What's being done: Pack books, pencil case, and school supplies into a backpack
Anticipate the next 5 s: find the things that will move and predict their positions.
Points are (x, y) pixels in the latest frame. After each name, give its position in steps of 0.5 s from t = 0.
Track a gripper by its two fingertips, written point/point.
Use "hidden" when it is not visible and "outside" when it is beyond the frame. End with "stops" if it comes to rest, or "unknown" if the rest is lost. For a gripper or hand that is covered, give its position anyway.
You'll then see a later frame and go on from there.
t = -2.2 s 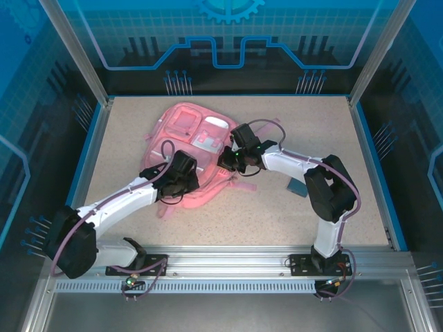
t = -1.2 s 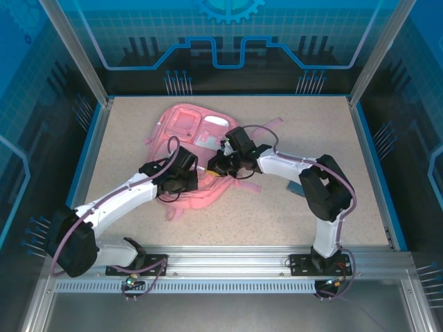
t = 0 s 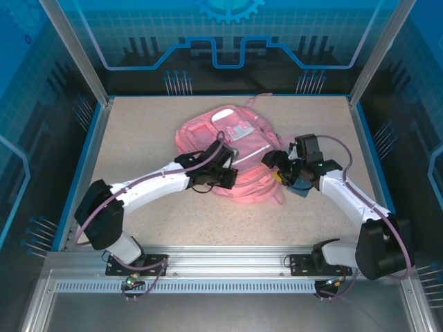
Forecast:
pink backpack: (232, 154) (234, 154) (232, 153) (229, 152) (223, 151) (219, 150) (215, 150) stops
robot's left gripper: (235, 177)/(235, 177) (246, 181)/(246, 181) (245, 180)/(245, 180) (241, 179)/(241, 179) (214, 168)/(215, 168) (181, 162)/(198, 163) (220, 155)/(234, 165) (232, 158)/(236, 161) (233, 155)/(234, 155) (228, 144)/(228, 144) (228, 144)/(228, 144)
robot's right gripper: (264, 161)/(274, 173) (260, 168)/(265, 177) (260, 160)/(267, 172) (253, 168)/(255, 171) (242, 165)/(243, 166) (222, 161)/(234, 169) (275, 151)/(295, 162) (287, 161)/(306, 173) (289, 171)/(309, 181) (291, 177)/(312, 184) (297, 177)/(304, 179)

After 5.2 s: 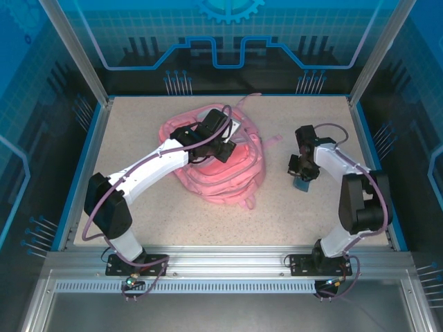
dark teal wallet: (302, 179) (278, 165) (253, 151) (263, 156) (268, 159) (259, 156) (246, 152) (233, 150) (227, 152) (226, 153) hidden
robot's left gripper: (228, 144)/(228, 144) (226, 141)/(226, 141) (234, 122)/(234, 122) (227, 152)/(239, 162) (224, 153)/(234, 165) (229, 151)/(232, 155) (230, 138)/(231, 139) (230, 133)/(231, 134) (233, 135)/(234, 135) (231, 134)/(237, 136) (198, 147)/(216, 149)
robot's right gripper: (298, 174)/(300, 175) (277, 156)/(277, 156) (249, 149)/(249, 149) (270, 156)/(270, 156) (272, 160)/(272, 160) (268, 157)/(268, 157) (250, 152)/(250, 153) (237, 149)/(238, 152) (233, 150)/(234, 152) (240, 150)/(245, 157) (262, 158)/(275, 168)

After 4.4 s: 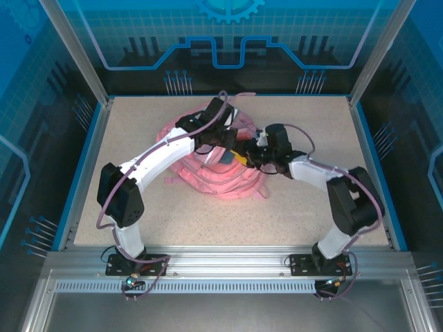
robot's left gripper: (232, 134)/(233, 135) (206, 139)/(224, 142) (196, 167)/(206, 169) (199, 169)/(206, 172) (202, 172)/(208, 175) (205, 175)/(205, 175) (209, 179)/(209, 179) (219, 177)/(227, 177) (185, 163)/(201, 157) (190, 170)/(201, 160) (201, 172)/(208, 165)
robot's right gripper: (232, 148)/(237, 155) (263, 158)/(275, 170) (240, 157)/(255, 165) (231, 167)/(245, 174) (230, 168)/(243, 174) (224, 170)/(234, 175) (219, 169)/(222, 171) (227, 166)/(236, 170) (225, 181)/(237, 179) (220, 183)/(227, 181) (225, 181)/(226, 180)

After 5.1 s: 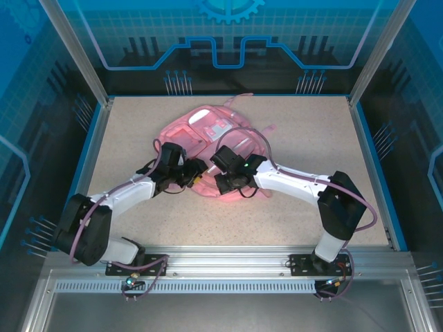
pink backpack: (214, 152) (213, 152) (208, 155) (198, 160) (193, 156) (195, 155) (202, 156) (217, 156) (224, 157) stops
robot's left gripper: (202, 173)/(208, 166) (204, 166)/(205, 166) (188, 162)/(189, 162) (157, 163)/(169, 154) (164, 171)/(173, 161) (170, 168)/(170, 167) (178, 166)/(178, 165) (162, 159)/(180, 149) (122, 155)/(145, 142) (125, 159)/(150, 152) (139, 155)/(162, 152)
robot's right gripper: (225, 180)/(226, 180) (239, 172)/(239, 172) (244, 163)/(244, 163) (196, 183)/(197, 182) (188, 179)/(188, 179) (206, 177)/(206, 177) (224, 162)/(224, 162) (259, 157)/(275, 158) (305, 137)/(333, 145) (305, 158)/(331, 162) (300, 154)/(325, 157)

